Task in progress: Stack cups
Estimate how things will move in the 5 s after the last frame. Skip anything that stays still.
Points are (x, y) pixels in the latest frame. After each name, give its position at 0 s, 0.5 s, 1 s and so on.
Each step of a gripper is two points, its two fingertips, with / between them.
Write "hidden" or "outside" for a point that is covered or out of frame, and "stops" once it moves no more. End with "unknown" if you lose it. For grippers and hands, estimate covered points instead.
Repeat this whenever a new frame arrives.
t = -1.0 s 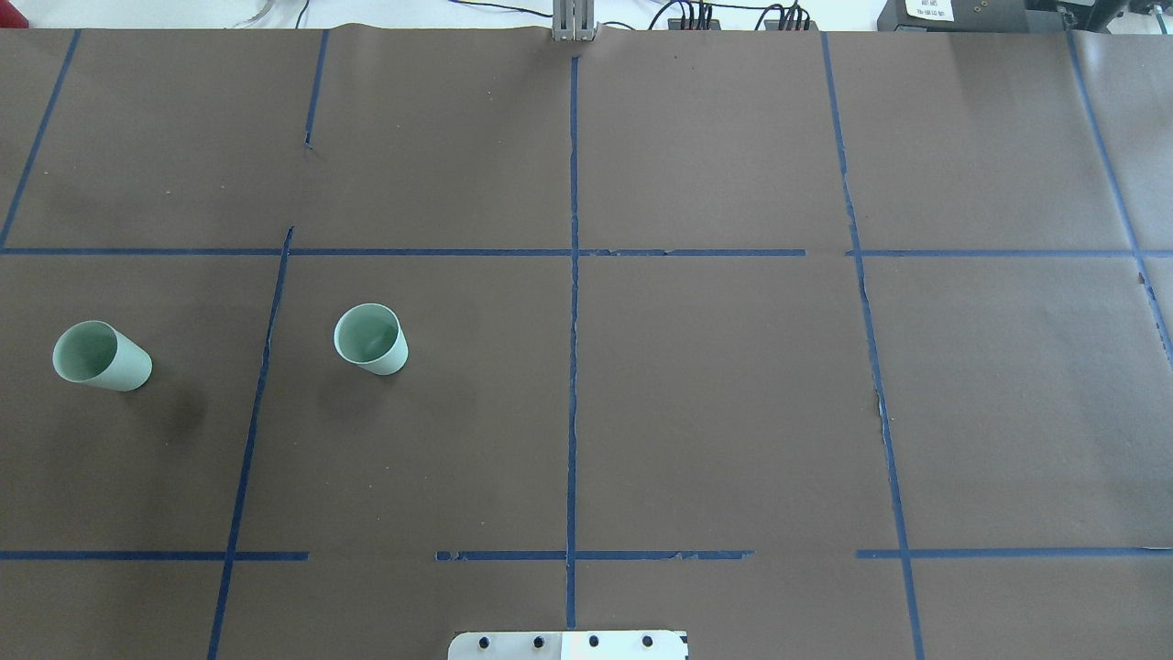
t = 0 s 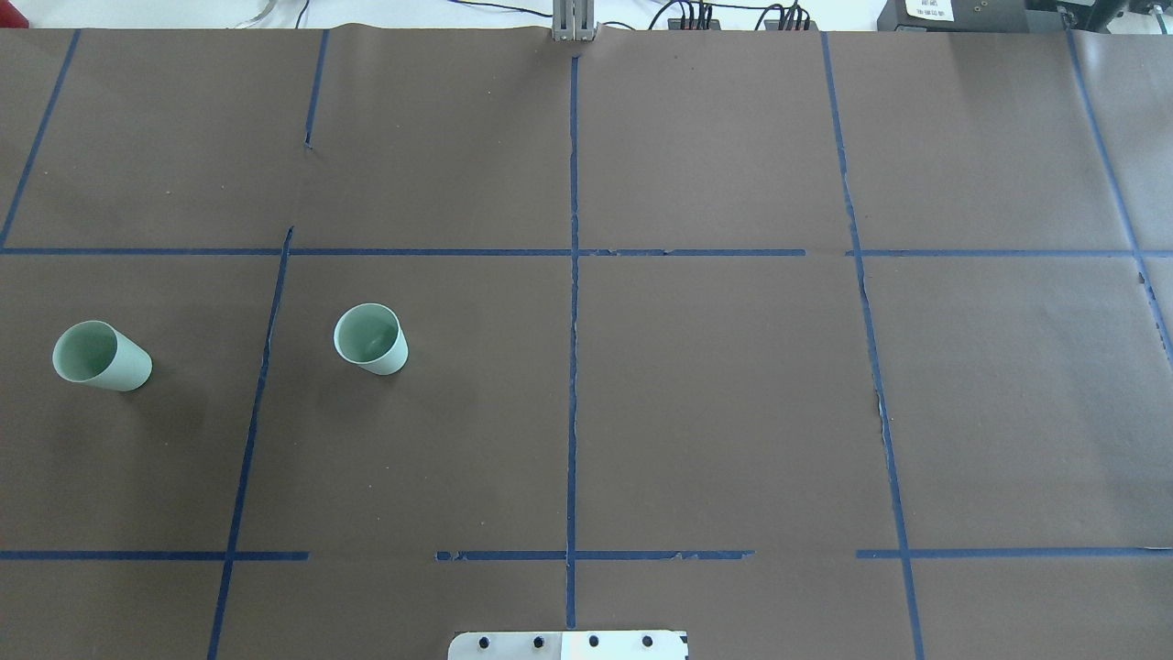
mint green cup: (103, 356) (103, 356) (103, 356) (103, 356) (103, 356) (105, 351) (147, 339) (220, 322) (292, 305) (339, 307) (346, 309)
black robot gripper: outside outside outside (79, 343)/(4, 358) (99, 357)/(57, 369) (90, 354)/(71, 363) (125, 344)/(115, 351) (195, 330)/(185, 337) (266, 316)/(255, 323) (314, 317)/(303, 325) (322, 317)/(311, 326)

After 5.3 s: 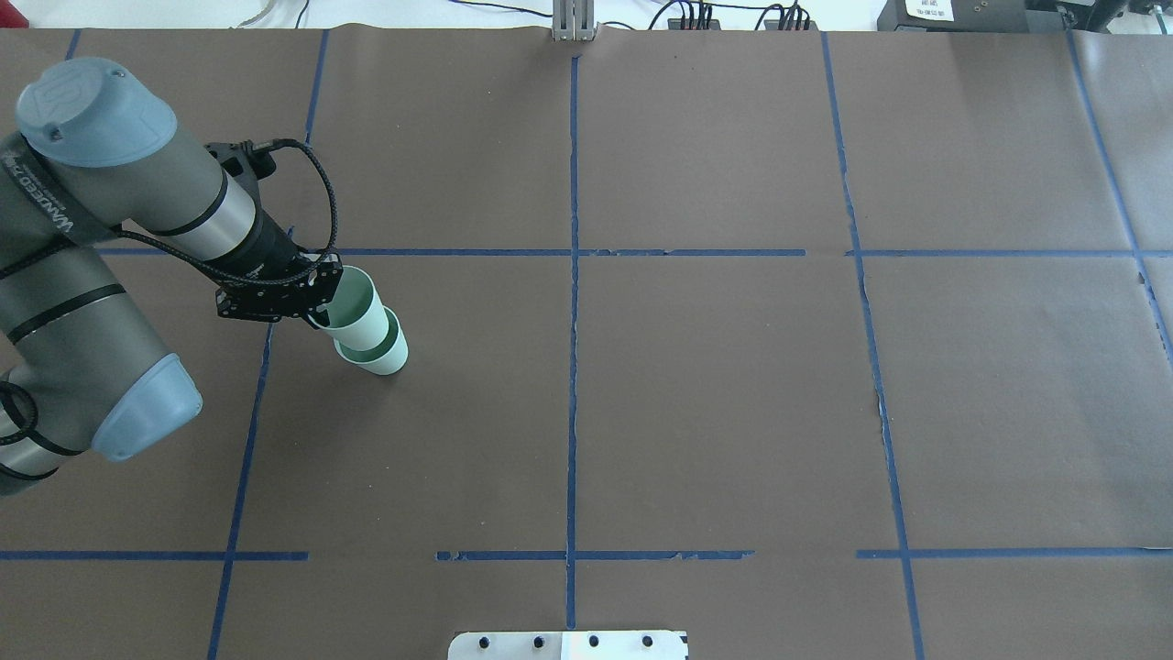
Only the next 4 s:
mint green cup: (350, 310) (367, 334) stops
black robot gripper: (326, 317)/(315, 326) (344, 308)/(293, 330) (333, 281)/(251, 310) (302, 260)/(218, 286) outside outside outside outside outside

